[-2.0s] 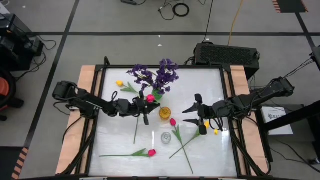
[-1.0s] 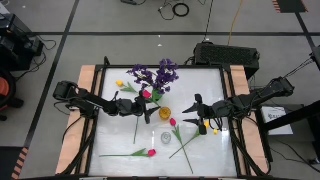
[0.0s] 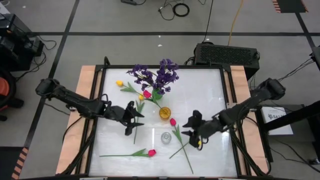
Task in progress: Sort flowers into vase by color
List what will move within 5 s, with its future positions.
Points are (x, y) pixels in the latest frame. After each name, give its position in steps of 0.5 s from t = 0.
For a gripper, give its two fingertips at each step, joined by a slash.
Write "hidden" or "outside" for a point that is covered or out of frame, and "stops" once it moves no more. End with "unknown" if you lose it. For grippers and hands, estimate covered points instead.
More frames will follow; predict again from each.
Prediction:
pink tulip: (181, 141) (181, 141) (181, 141) (181, 140) (182, 139) (185, 134) (187, 123) (185, 110) (185, 99) (176, 103) (173, 106)
robot's left gripper: (144, 117)/(144, 124) (143, 119)/(143, 127) (144, 119)/(143, 127) (144, 119)/(143, 127) (144, 119)/(143, 127) (144, 119)/(143, 127) (145, 119)/(144, 127) (148, 116)/(147, 124) (161, 115)/(161, 124) (167, 110)/(169, 121) (171, 114)/(172, 126)
robot's right gripper: (182, 132)/(183, 127) (181, 140)/(183, 135) (178, 143)/(181, 138) (180, 141)/(183, 137) (181, 139)/(181, 138) (185, 132)/(185, 132) (189, 122)/(189, 122) (182, 110)/(182, 110) (187, 98)/(187, 98) (173, 106)/(173, 106) (172, 108)/(172, 108)

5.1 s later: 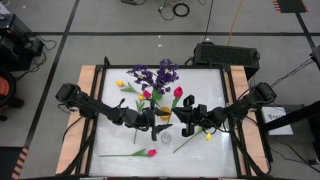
pink tulip: (173, 107) (171, 104) (171, 106) (173, 110) (173, 109) (172, 108) (172, 105) (171, 100) (175, 96) (172, 95) (171, 94)
robot's left gripper: (171, 115)/(172, 125) (172, 119)/(172, 120) (169, 117)/(169, 118) (168, 118)/(168, 118) (168, 118)/(168, 118) (168, 118)/(168, 119) (164, 116)/(165, 123) (154, 116)/(155, 124) stops
robot's right gripper: (172, 108)/(172, 108) (172, 108)/(172, 108) (170, 111)/(171, 106) (172, 116)/(173, 108) (170, 114)/(171, 106) (168, 110)/(168, 110) (170, 110)/(170, 110) (169, 103)/(169, 103) (172, 99)/(172, 99) (170, 97)/(170, 97) (168, 99)/(168, 98)

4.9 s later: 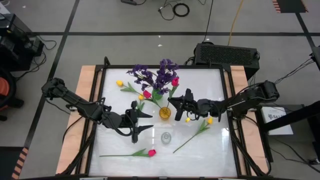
pink tulip: (133, 154) (133, 154) (133, 154) (133, 154) (133, 154) (133, 154) (133, 154) (133, 154) (134, 154) (139, 136) (155, 130)
robot's left gripper: (152, 117)/(153, 126) (152, 117)/(153, 126) (152, 121)/(152, 130) (143, 144)/(142, 152) (130, 148)/(130, 155) (130, 151)/(129, 159) (130, 151)/(131, 157) (130, 153)/(130, 156) (130, 155)/(130, 156) (139, 137)/(139, 137) (153, 126)/(153, 126)
robot's right gripper: (168, 99)/(168, 98) (168, 101)/(169, 98) (176, 102)/(179, 96) (188, 107)/(189, 99) (188, 108)/(189, 100) (188, 108)/(189, 100) (188, 108)/(189, 100) (188, 108)/(189, 100) (188, 108)/(189, 100) (186, 114)/(186, 104) (173, 123)/(172, 112)

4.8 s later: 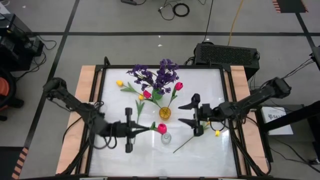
pink tulip: (150, 129) (162, 130) (165, 135) (166, 134) (166, 132) (166, 129) (166, 124) (169, 115) (168, 110) (166, 110) (165, 111)
robot's left gripper: (149, 129)/(149, 129) (159, 130)/(159, 130) (160, 134)/(160, 134) (161, 133)/(161, 133) (162, 132)/(162, 132) (162, 129)/(162, 130) (153, 115)/(155, 126) (144, 109)/(148, 120) stops
robot's right gripper: (179, 119)/(179, 108) (166, 129)/(165, 117) (164, 134)/(162, 122) (164, 135)/(162, 123) (161, 133)/(160, 124) (161, 129)/(161, 128) (162, 127)/(162, 127) (169, 114)/(169, 114) (168, 111)/(168, 111) stops

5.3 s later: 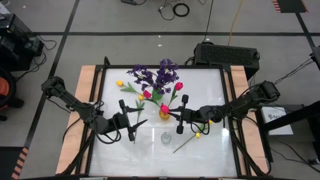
yellow tulip: (138, 116) (138, 116) (138, 116) (138, 116) (138, 116) (138, 116) (138, 116) (138, 116) (134, 121) (127, 130) (129, 148)
robot's left gripper: (145, 109)/(148, 120) (145, 109)/(148, 120) (145, 109)/(148, 120) (143, 106)/(147, 116) (137, 114)/(141, 122) (134, 110)/(141, 114) (134, 112)/(140, 116) (135, 114)/(140, 117) (136, 116)/(136, 116) (128, 126)/(128, 126) (125, 149)/(125, 150)
robot's right gripper: (165, 111)/(165, 111) (164, 110)/(164, 109) (165, 113)/(166, 108) (175, 121)/(174, 111) (186, 125)/(184, 115) stops

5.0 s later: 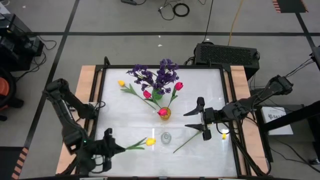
yellow tulip: (129, 148) (150, 142) (172, 137) (176, 138) (178, 135) (177, 133) (172, 126) (170, 119) (168, 119) (166, 121) (167, 125)
robot's left gripper: (125, 149)/(125, 150) (144, 135)/(144, 136) (167, 137)/(167, 138) (169, 138)/(169, 139) (172, 136)/(172, 136) (163, 128)/(164, 139) (144, 116)/(148, 129) (140, 116)/(143, 128) (140, 116)/(143, 128) (140, 117)/(144, 129) (140, 120)/(143, 132)
robot's right gripper: (185, 125)/(184, 116) (180, 127)/(178, 118) (171, 139)/(169, 128) (172, 141)/(170, 131) (170, 136)/(170, 136) (172, 135)/(172, 135) (167, 127)/(167, 127) (167, 120)/(167, 120) (166, 121)/(166, 121) (163, 124)/(163, 124) (164, 129)/(165, 124)

